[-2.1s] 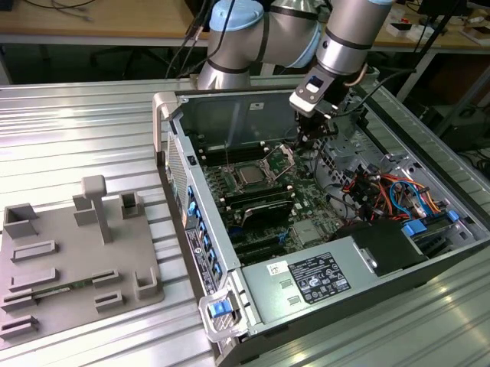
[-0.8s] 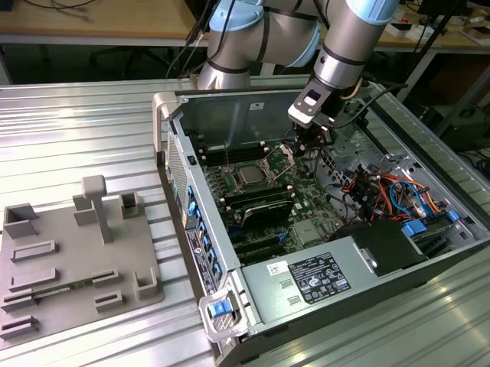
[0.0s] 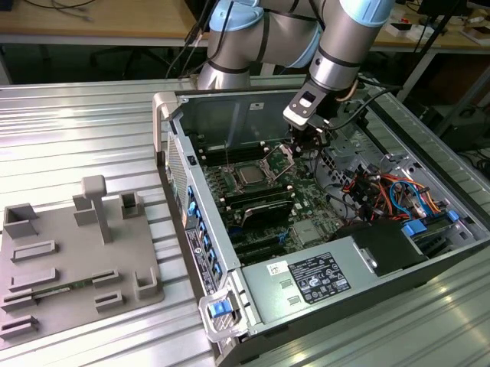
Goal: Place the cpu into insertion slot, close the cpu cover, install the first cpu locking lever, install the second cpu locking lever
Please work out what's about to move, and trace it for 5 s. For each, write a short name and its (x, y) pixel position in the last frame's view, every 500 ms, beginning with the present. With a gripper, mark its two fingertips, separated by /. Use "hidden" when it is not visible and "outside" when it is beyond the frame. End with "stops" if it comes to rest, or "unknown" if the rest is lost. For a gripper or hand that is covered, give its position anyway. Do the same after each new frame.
metal CPU socket cover: (279, 161) (278, 161) (278, 161) (277, 161) (277, 161) (275, 160) (274, 160) (273, 159) (272, 159) (269, 160) (261, 166)
gripper: (296, 152)/(296, 152) (296, 152)/(295, 152) (294, 152)/(294, 152) (292, 153)/(292, 153) (291, 153)/(290, 153) (289, 153)/(288, 153) (287, 154)/(287, 153) (285, 154)/(285, 154) (285, 154)/(284, 154) (282, 155)/(282, 154) (280, 155)/(280, 155)

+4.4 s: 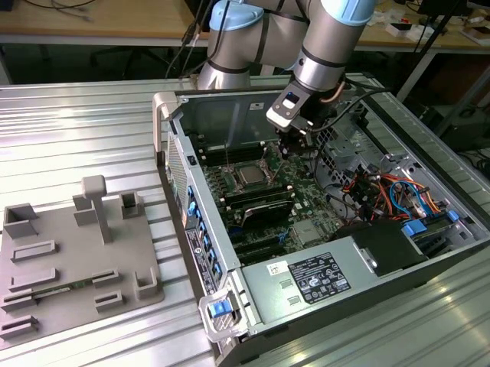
metal CPU socket cover: (271, 159) (263, 165) (254, 171) (251, 174) stops
gripper: (283, 154)/(283, 154) (280, 155)/(280, 155) (278, 155)/(278, 155) (278, 155)/(278, 155) (274, 156)/(274, 156) (266, 158)/(266, 157) (259, 159)/(259, 159) (253, 161)/(253, 161) (250, 163)/(250, 163) (247, 165)/(247, 165) (246, 165)/(246, 165)

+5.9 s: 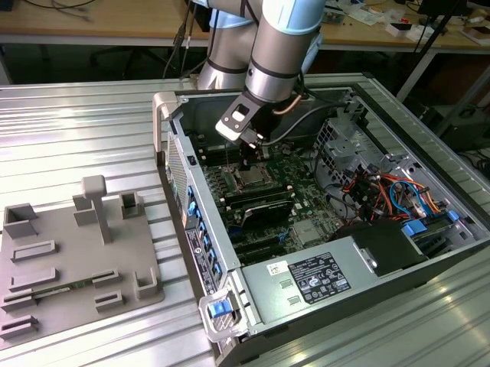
gripper: (246, 166)/(246, 166) (245, 168)/(245, 168) (245, 171)/(245, 170) (244, 172)/(244, 172) (245, 172)/(244, 172) (245, 171)/(245, 171) (246, 171)/(246, 171) (255, 170)/(255, 170) stops

